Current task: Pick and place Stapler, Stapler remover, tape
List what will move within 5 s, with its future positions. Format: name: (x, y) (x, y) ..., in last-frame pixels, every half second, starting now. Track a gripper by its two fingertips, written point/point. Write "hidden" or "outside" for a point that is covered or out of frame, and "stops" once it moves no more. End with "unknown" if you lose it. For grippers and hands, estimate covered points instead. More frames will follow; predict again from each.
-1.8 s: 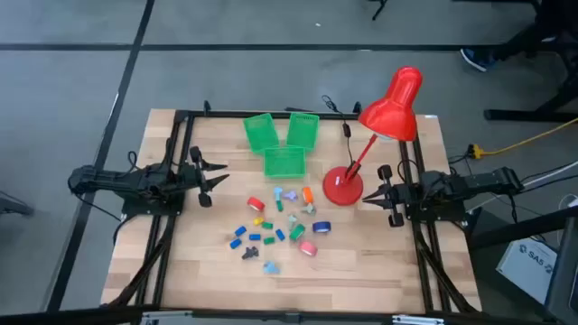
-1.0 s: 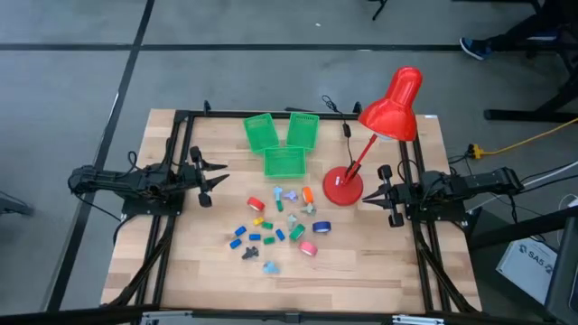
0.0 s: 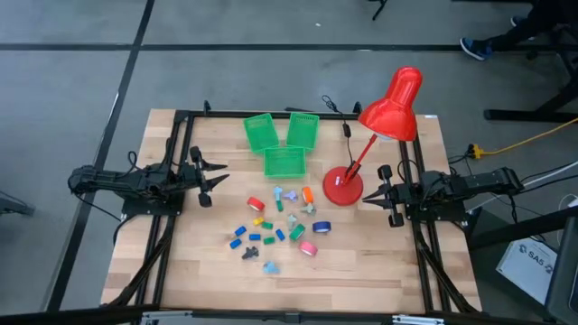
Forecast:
robot's right gripper: (363, 201)/(362, 200) (363, 201)/(362, 200) (363, 201)/(362, 200) (363, 201)/(362, 200) (363, 201)/(362, 200) (363, 201)/(362, 200) (363, 201)/(362, 200) (363, 201)/(363, 200) (363, 201)/(362, 200) (368, 195)/(366, 188) (360, 189)/(359, 179)

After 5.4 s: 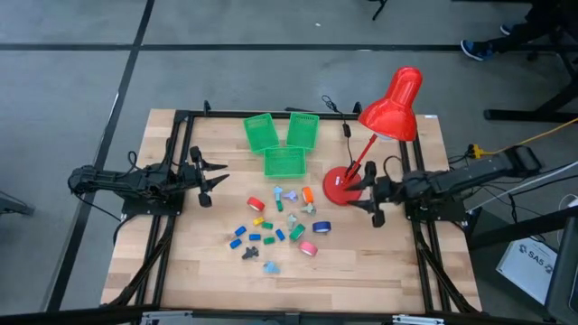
blue tape roll: (322, 227) (322, 227) (322, 227) (321, 226) (321, 225) (321, 224) (319, 222) (317, 220) (315, 218) (297, 185) (292, 171)
robot's right gripper: (344, 203)/(343, 191) (326, 224)/(325, 212) (313, 231)/(312, 219) (322, 228)/(321, 217) (323, 231)/(322, 220) (324, 231)/(323, 221) (325, 235)/(324, 225) (320, 235)/(319, 232) (313, 226)/(313, 223) (292, 193)/(293, 190) (286, 176)/(287, 174)

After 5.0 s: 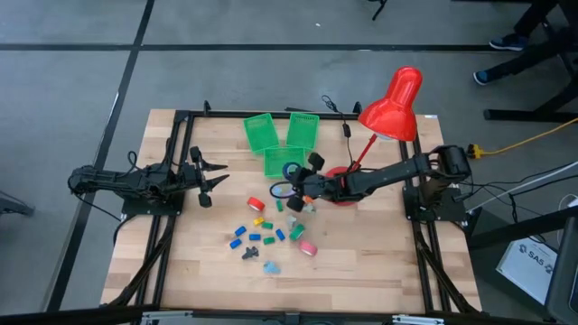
robot's right gripper: (286, 176)/(287, 174) (279, 171)/(281, 169) (283, 164)/(284, 161) (283, 164)/(286, 159) (288, 166)/(291, 161) (284, 184)/(286, 178) (301, 197)/(303, 191) (305, 208)/(307, 201) (311, 202)/(314, 196) stops

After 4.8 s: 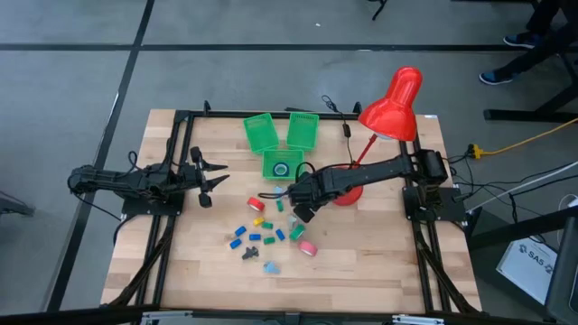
robot's right gripper: (312, 200)/(317, 195) (311, 199)/(315, 195) (305, 202)/(309, 198) (305, 202)/(309, 198) (302, 201)/(306, 196) (290, 201)/(294, 196) (296, 200)/(301, 196) (297, 190)/(303, 188) (302, 190)/(313, 187) (298, 192)/(320, 187) (298, 194)/(318, 190)

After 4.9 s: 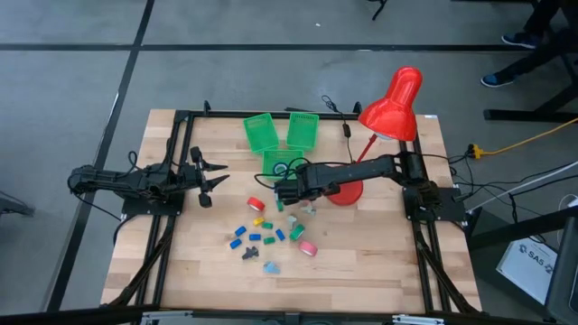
orange tape roll: hidden hidden (307, 194) hidden hidden hidden hidden hidden (291, 169) stops
robot's right gripper: (299, 194)/(319, 190) (299, 195)/(319, 190) (300, 195)/(317, 192) (303, 193)/(309, 193) (305, 188)/(311, 188) (295, 165)/(301, 165) (292, 163)/(298, 163) (294, 164)/(301, 163) (292, 160)/(305, 159) (291, 179)/(313, 175) (308, 207)/(331, 209)

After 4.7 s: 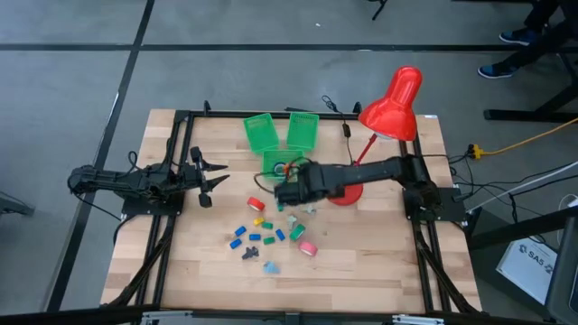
red desk lamp: (375, 134) (375, 134) (375, 134) (375, 134) (375, 134) (376, 129) (378, 121) (380, 115) (382, 109) stops
robot's right gripper: (299, 193)/(322, 191) (315, 213)/(331, 214) (323, 215)/(332, 215) (334, 212)/(340, 213) (338, 208)/(344, 210) (338, 203)/(344, 205) (342, 189)/(347, 191) (340, 184)/(346, 186) (322, 196)/(328, 196) (311, 218)/(315, 214) (307, 225)/(311, 220)

